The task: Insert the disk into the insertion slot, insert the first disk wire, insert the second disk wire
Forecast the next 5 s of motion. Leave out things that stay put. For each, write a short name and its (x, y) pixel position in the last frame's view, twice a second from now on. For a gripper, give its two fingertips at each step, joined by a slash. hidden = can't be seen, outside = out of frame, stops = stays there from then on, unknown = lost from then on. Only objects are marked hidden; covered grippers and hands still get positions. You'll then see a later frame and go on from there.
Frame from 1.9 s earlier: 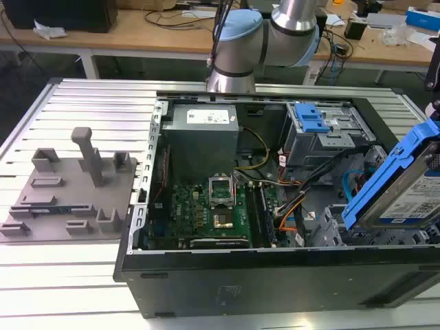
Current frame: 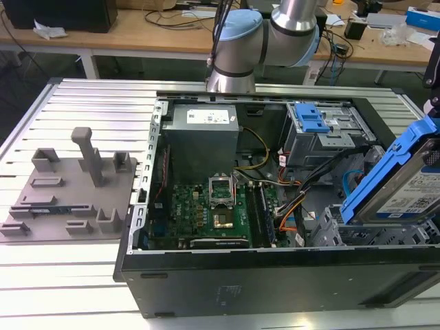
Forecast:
hard disk in blue caddy: (420, 174) (419, 173) (423, 174) (425, 175) (425, 175) (422, 171) (418, 168) (415, 165) (413, 164) (411, 163) (409, 164)
gripper: (421, 145)/(436, 166) (420, 143)/(435, 163) (423, 143)/(438, 164) (423, 144)/(438, 164) (423, 144)/(438, 164) (421, 143)/(436, 163) (416, 139)/(431, 158) (413, 136)/(427, 155) (410, 133)/(423, 152) (407, 133)/(420, 152) (405, 135)/(419, 154)

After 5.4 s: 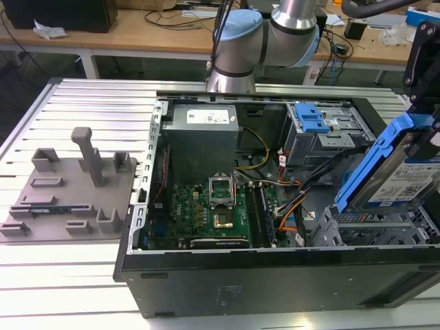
hard disk in blue caddy: (407, 166) (406, 168) (405, 169) (405, 171) (403, 173) (402, 174) (401, 176) (398, 179) (396, 182) (394, 186) (391, 190)
gripper: (404, 137)/(417, 156) (402, 140)/(415, 159) (401, 142)/(414, 160) (400, 143)/(413, 162) (399, 145)/(412, 164) (399, 147)/(411, 166) (398, 148)/(411, 167) (396, 152)/(408, 171) (394, 154)/(406, 173) (391, 159)/(403, 177) (388, 162)/(399, 181)

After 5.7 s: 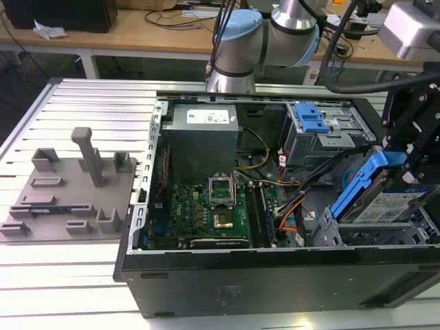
hard disk in blue caddy: (388, 195) (371, 214) (353, 234) stops
gripper: (382, 171)/(393, 189) (380, 175)/(390, 193) (377, 168)/(394, 199) (377, 168)/(394, 199) (377, 168)/(394, 199) (377, 167)/(394, 199) (376, 170)/(396, 199) (376, 171)/(397, 197) (381, 178)/(406, 200) (379, 174)/(405, 194) (378, 170)/(402, 190)

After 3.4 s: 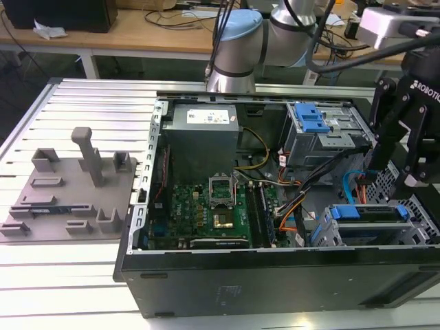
gripper: (376, 171)/(397, 197) (380, 177)/(405, 200) (380, 175)/(406, 196) (379, 171)/(402, 191) (377, 168)/(396, 183) (370, 162)/(384, 173) (372, 153)/(385, 162) (383, 149)/(397, 158) (392, 152)/(405, 162) (386, 156)/(397, 166) (377, 151)/(386, 159)

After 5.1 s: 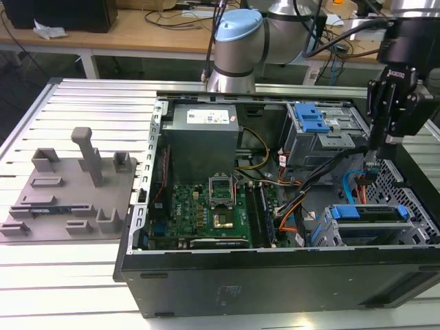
gripper: (376, 150)/(385, 159) (373, 153)/(382, 161) (372, 158)/(381, 165) (371, 162)/(380, 169) (369, 165)/(378, 172) (370, 165)/(375, 168) stops

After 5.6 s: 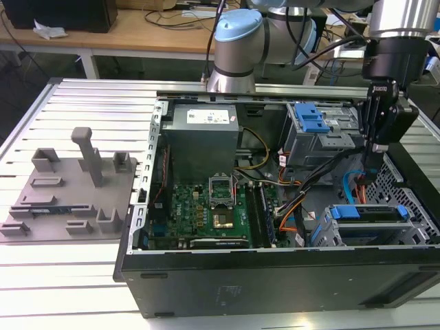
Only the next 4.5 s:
red-orange disk power wire with black connectors: (364, 181) (365, 182) (366, 181) (365, 179) (366, 179) (369, 183) (372, 187) (373, 189) stops
gripper: (372, 166)/(374, 167) (375, 168)/(377, 169) (378, 165)/(380, 167) (375, 159)/(377, 162) (375, 156)/(377, 158) (384, 170)/(386, 172) (390, 181)/(392, 184) (393, 186)/(395, 189) (390, 185)/(392, 189) (391, 189)/(393, 192)

